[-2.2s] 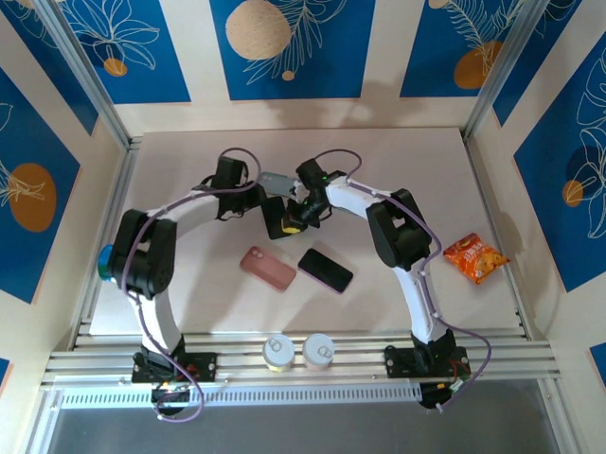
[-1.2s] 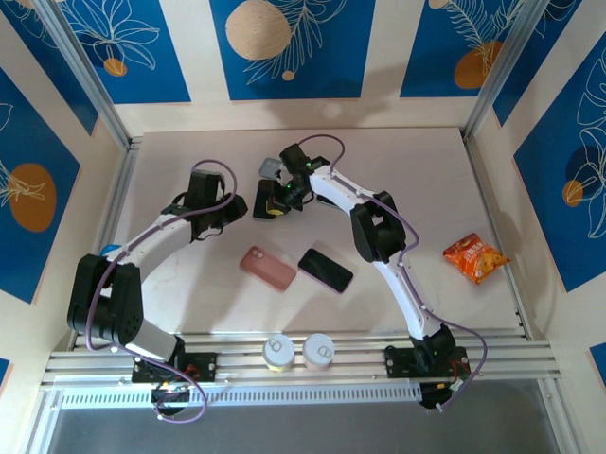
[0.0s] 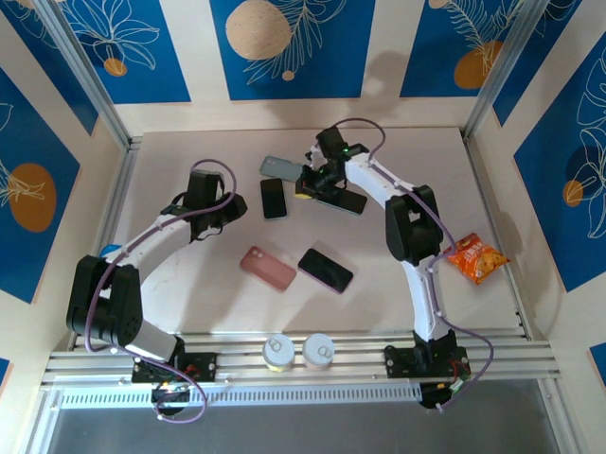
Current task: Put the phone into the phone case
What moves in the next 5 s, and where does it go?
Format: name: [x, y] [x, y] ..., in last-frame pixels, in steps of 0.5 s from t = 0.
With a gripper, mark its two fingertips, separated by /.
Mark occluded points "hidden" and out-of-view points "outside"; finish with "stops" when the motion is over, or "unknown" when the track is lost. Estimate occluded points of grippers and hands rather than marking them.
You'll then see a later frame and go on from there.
robot's left gripper: [237, 210]/[243, 206] [238, 213]/[244, 210] [237, 215]/[243, 211] [237, 215]/[243, 212] [237, 217]/[244, 213] [238, 222]/[245, 218] [238, 223]/[246, 219] [237, 226]/[244, 222] stops
robot's right gripper: [296, 195]/[296, 195] [292, 210]/[292, 210] [288, 214]/[288, 214] [287, 215]/[287, 215] [329, 173]/[344, 174] [343, 181]/[360, 184] [346, 194]/[363, 198] [333, 217]/[351, 219] [320, 201]/[345, 195] [322, 207]/[346, 200] [322, 210]/[342, 202]

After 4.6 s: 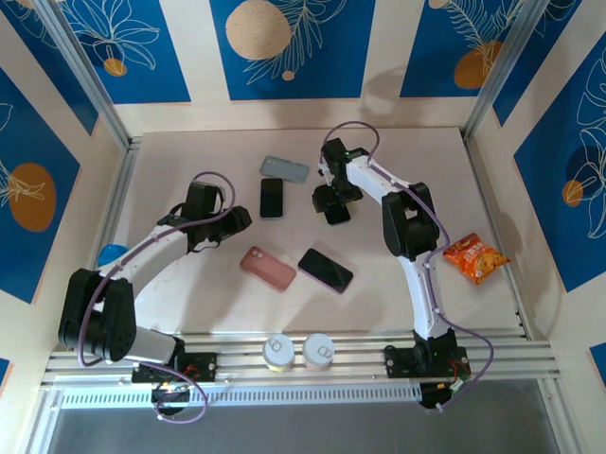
large black phone: [333, 204] [333, 205] [328, 214] [322, 220] [317, 224] [315, 225] [314, 222] [311, 222] [304, 208] [309, 193] [310, 191]
robot's left gripper: [235, 228]/[248, 221] [235, 228]/[248, 221] [241, 226]/[254, 220] [272, 221]/[282, 215] [291, 218]/[301, 211] [298, 217]/[307, 211] [303, 213]/[310, 208] [307, 209]/[309, 208] [296, 200]/[298, 199] [298, 179]/[300, 178] [300, 179]/[301, 178]
robot's right gripper: [322, 209]/[346, 201] [322, 210]/[341, 202] [323, 219]/[339, 211] [315, 223]/[331, 214] [308, 229]/[323, 220] [306, 229]/[321, 220] [304, 226]/[319, 217] [301, 223]/[316, 215] [320, 215]/[338, 218] [316, 201]/[325, 211] [312, 193]/[315, 201]

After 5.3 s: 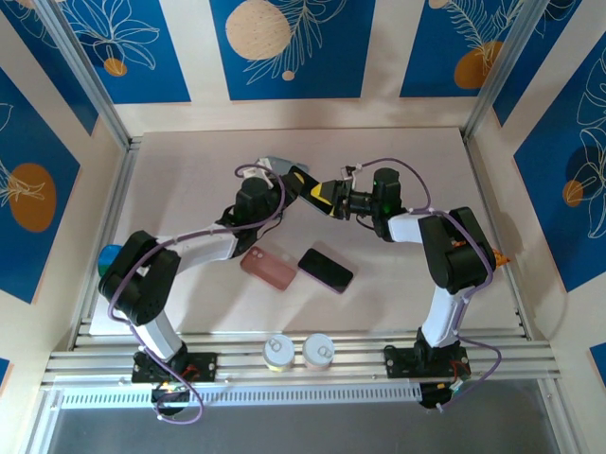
large black phone: [311, 191] [308, 192] [307, 190] [308, 192] [319, 194] [334, 195] [361, 190] [366, 188] [367, 187] [373, 183] [380, 183]
grey-blue phone case: [285, 169] [285, 169] [285, 169] [285, 169] [285, 169] [285, 169] [285, 169] [285, 169] hidden hidden [312, 190]
robot's left gripper: [300, 179]/[301, 178] [294, 181]/[295, 180] [292, 180]/[293, 178] [287, 188]/[294, 183] [283, 197]/[295, 190] [279, 171]/[292, 166] [308, 166]/[308, 166] [305, 170]/[305, 170] [306, 175]/[306, 175] [325, 185]/[325, 185] [332, 202]/[332, 202]
robot's right gripper: [311, 192]/[314, 201] [310, 199]/[313, 208] [313, 199]/[314, 204] [316, 199]/[317, 202] [320, 206]/[320, 207] [346, 200]/[347, 201] [370, 196]/[370, 197] [375, 195]/[375, 196] [375, 195]/[375, 196] [377, 191]/[377, 192] [392, 191]/[392, 192]

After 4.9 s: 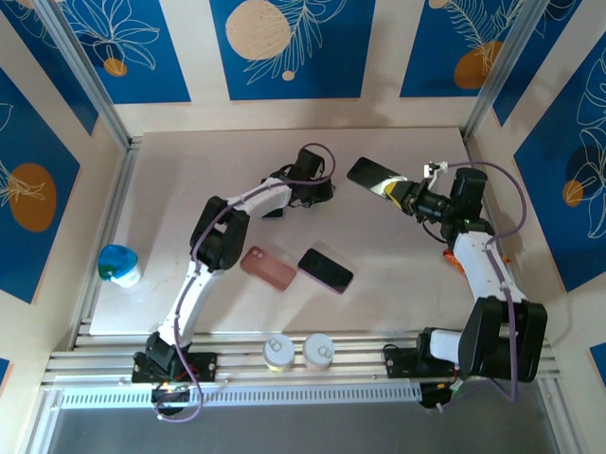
large black phone: [377, 180] [391, 195] [392, 208] [374, 220] [362, 226] [353, 227] [344, 221] [341, 220] [339, 220] [336, 218] [334, 217]
grey-blue phone case: [311, 185] [318, 207] [331, 221] stops
robot's left gripper: [331, 196]/[331, 196] [338, 219]/[338, 219] [344, 229]/[344, 229] [308, 198]/[308, 198] [309, 206]/[309, 206] [308, 220]/[308, 220] stops
robot's right gripper: [387, 189]/[387, 190] [400, 203]/[400, 204] [401, 217]/[402, 218] [380, 229]/[381, 230] [371, 232]/[372, 234] [361, 233]/[361, 234] [352, 222]/[353, 223] [349, 225]/[349, 226] [347, 224]/[348, 225] [344, 223]/[344, 223] [341, 221]/[342, 222]

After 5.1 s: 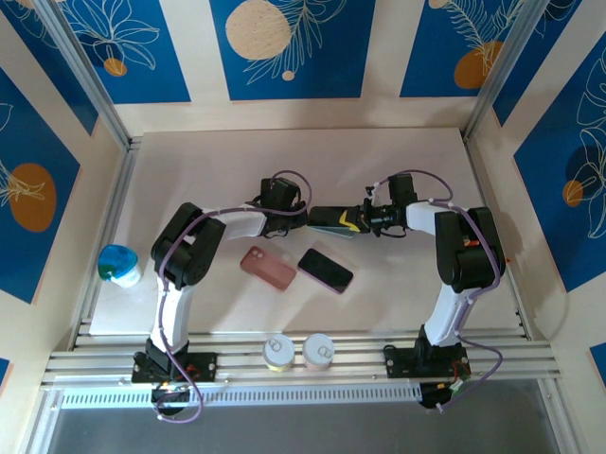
robot's right gripper: [341, 222]/[342, 222] [341, 223]/[343, 226] [338, 224]/[347, 232] [340, 222]/[352, 231] [340, 224]/[354, 234] [340, 223]/[357, 235] [343, 217]/[360, 229] [357, 230]/[358, 231] [358, 233]/[358, 233] [361, 235]/[361, 235] [364, 234]/[364, 234]

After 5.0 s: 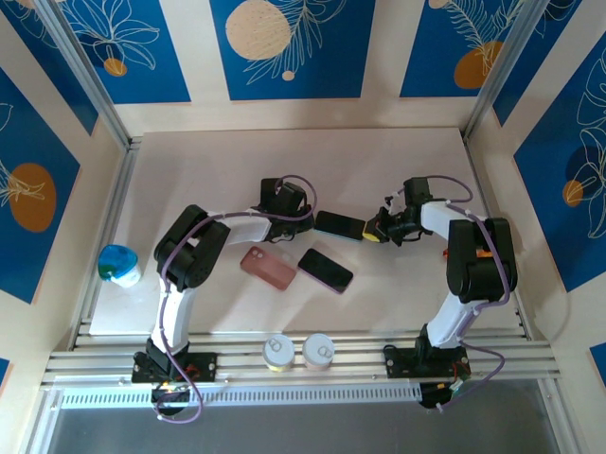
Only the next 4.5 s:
robot's left gripper: [312, 222]/[312, 222] [312, 222]/[312, 222] [311, 224]/[311, 224] [305, 224]/[305, 224] [305, 224]/[305, 224] [308, 218]/[308, 218] [316, 213]/[316, 213] [320, 212]/[320, 212] stops
robot's right gripper: [364, 234]/[364, 234] [357, 237]/[357, 237] [350, 237]/[350, 237] [338, 237]/[338, 237] [361, 229]/[361, 229] [361, 241]/[361, 242] [359, 243]/[359, 243] [358, 233]/[358, 233] stops

